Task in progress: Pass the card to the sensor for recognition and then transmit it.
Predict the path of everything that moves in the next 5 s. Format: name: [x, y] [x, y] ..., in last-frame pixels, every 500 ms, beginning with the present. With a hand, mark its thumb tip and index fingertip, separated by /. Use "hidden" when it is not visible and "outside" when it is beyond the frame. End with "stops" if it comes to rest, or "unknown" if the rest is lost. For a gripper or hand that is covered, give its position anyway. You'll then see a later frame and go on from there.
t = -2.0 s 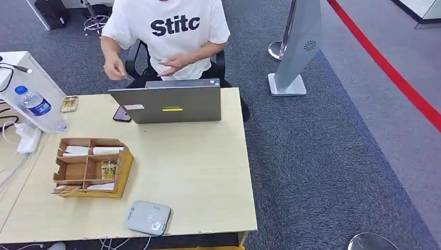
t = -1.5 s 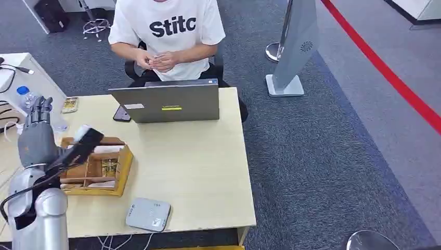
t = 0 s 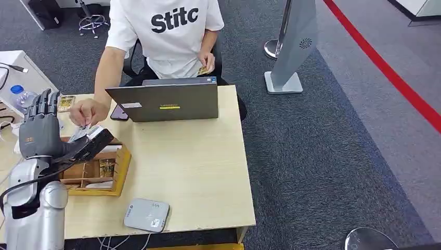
white card: [81, 132] [84, 128] [88, 124] [91, 119] [95, 116] [104, 122] [107, 132] [111, 145] [118, 162] [126, 172] [136, 179]
yellow patterned card: [203, 70] [203, 69] [203, 69] [203, 70] [201, 69] [127, 65] hidden hidden [67, 186] stops
robot hand: [81, 140]/[59, 91] [85, 134]/[71, 103] [89, 127]/[84, 114] [92, 121]/[90, 115] [96, 118]/[95, 112] [107, 123]/[106, 117] [113, 132]/[112, 126] [118, 146]/[117, 140] [125, 163]/[125, 157] [134, 174]/[134, 167] [144, 180]/[145, 173]
human hand on the left: [89, 122]/[83, 126] [93, 121]/[88, 125] [97, 121]/[92, 125] [96, 107]/[90, 112] [119, 46]/[118, 44] [102, 73]/[97, 72] [76, 117]/[69, 120] [76, 117]/[70, 122] [79, 115]/[73, 124] [79, 117]/[74, 126] [78, 123]/[72, 129]
human hand on the right: [204, 66]/[207, 71] [204, 65]/[206, 71] [205, 64]/[206, 71] [205, 66]/[206, 73] [202, 65]/[203, 71] [125, 60]/[122, 58] [67, 125]/[60, 126] [63, 148]/[52, 157] [65, 112]/[48, 126] [92, 115]/[78, 135] [134, 145]/[130, 172]

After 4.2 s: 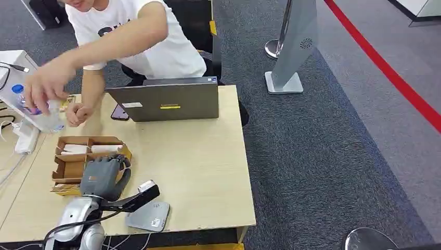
white card: [121, 169] [130, 175] [140, 182] [149, 191] [156, 203] [160, 208] [159, 209] [135, 173] [121, 157] [107, 141] hidden
grey card reader: [147, 215] [147, 215] [147, 215] [151, 214] [160, 212] [163, 211] stops
robot hand: [128, 170]/[128, 164] [138, 176]/[139, 170] [148, 182]/[149, 175] [156, 191]/[158, 184] [162, 204]/[164, 197] [165, 210]/[167, 203] [165, 210]/[167, 204] [143, 173]/[145, 168] [129, 158]/[129, 152] [114, 143]/[113, 136] [109, 139]/[101, 122]
human hand on the left: [80, 114]/[74, 124] [79, 120]/[73, 127] [77, 125]/[72, 130] [77, 129]/[71, 132] [78, 130]/[72, 132] [74, 128]/[70, 132] [85, 142]/[72, 142] [67, 127]/[49, 127] [81, 130]/[68, 131] [96, 132]/[87, 135] [90, 123]/[82, 125]
human hand on the right: [66, 97]/[47, 113] [109, 127]/[99, 150] [151, 157]/[150, 187] [181, 176]/[187, 207] [191, 177]/[201, 201] [255, 85]/[263, 94] [223, 45]/[227, 50] [212, 57]/[218, 64] stops

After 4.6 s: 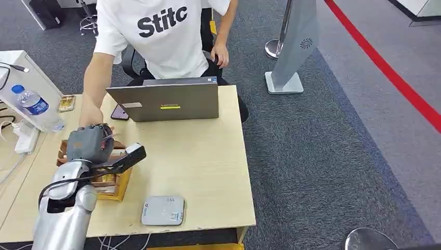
white card: [105, 137] hidden hidden hidden hidden [66, 102] stops
robot hand: [111, 140]/[110, 133] [109, 139]/[99, 120] [107, 138]/[87, 106] [105, 137]/[76, 93] [116, 145]/[94, 99] [127, 152]/[112, 105] [125, 172]/[117, 125] [115, 199]/[113, 153] [106, 222]/[109, 177] [102, 228]/[107, 183] [97, 235]/[105, 189]
human hand on the left: [99, 133]/[90, 136] [88, 121]/[79, 123] [78, 109]/[69, 109] [68, 97]/[58, 96] [67, 118]/[57, 122] [66, 139]/[56, 148] [67, 147]/[57, 158] [69, 145]/[58, 157] [70, 144]/[59, 156] [70, 146]/[60, 158] [70, 149]/[61, 160]

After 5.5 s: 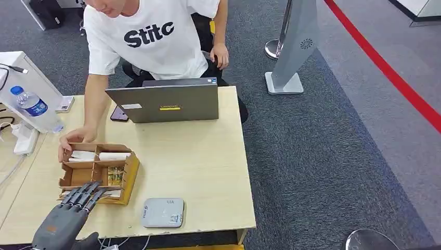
robot hand: [97, 235]/[105, 189] [99, 216]/[105, 174] [103, 216]/[108, 174] [104, 216]/[109, 174] [104, 217]/[109, 174] [105, 217]/[110, 175] [96, 215]/[99, 171] [90, 214]/[92, 170] [88, 213]/[90, 170] [88, 212]/[90, 172] [85, 206]/[87, 186]
human hand on the left: [71, 149]/[61, 160] [73, 148]/[63, 160] [73, 148]/[62, 160] [71, 148]/[60, 160] [69, 147]/[58, 160] [68, 147]/[56, 160] [105, 107]/[99, 118] [114, 99]/[110, 109] [113, 97]/[110, 106] stops

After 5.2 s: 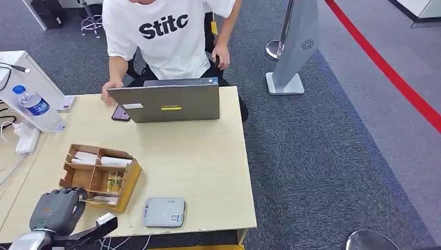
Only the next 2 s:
robot hand: [83, 204]/[85, 195] [83, 204]/[86, 195] [83, 204]/[86, 195] [70, 181]/[74, 174] [60, 163]/[65, 157]
human hand on the left: [113, 97]/[111, 105] [105, 100]/[93, 106] [92, 144]/[89, 152] [84, 152]/[80, 163] [78, 157]/[74, 173]

